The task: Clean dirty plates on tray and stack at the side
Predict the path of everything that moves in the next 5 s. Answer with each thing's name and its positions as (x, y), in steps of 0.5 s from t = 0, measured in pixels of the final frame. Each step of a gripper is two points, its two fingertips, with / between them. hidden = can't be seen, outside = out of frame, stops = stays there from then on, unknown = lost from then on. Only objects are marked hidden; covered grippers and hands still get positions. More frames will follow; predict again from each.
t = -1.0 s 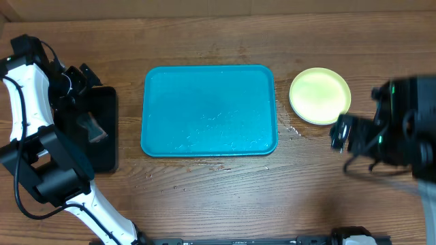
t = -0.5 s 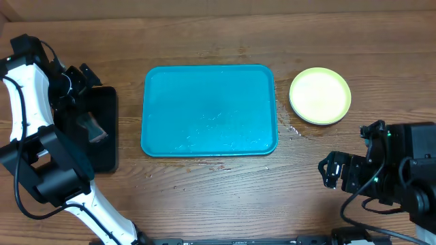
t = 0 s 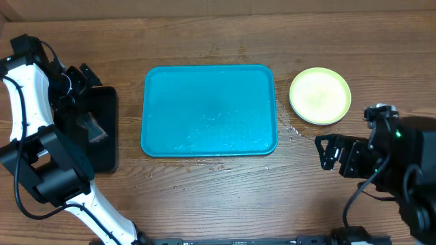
robot's left gripper: (80, 108)/(101, 84) (80, 108)/(101, 84) (80, 108)/(101, 84) (80, 108)/(101, 84) (80, 108)/(101, 84) (80, 108)/(101, 84) (75, 112)/(98, 88) (79, 82)/(115, 69) (126, 130)/(164, 134) (129, 137)/(166, 142) (124, 135)/(161, 137)
robot's right gripper: (318, 145)/(356, 148) (308, 153)/(342, 147) (308, 141)/(342, 133) (311, 139)/(345, 136) stops

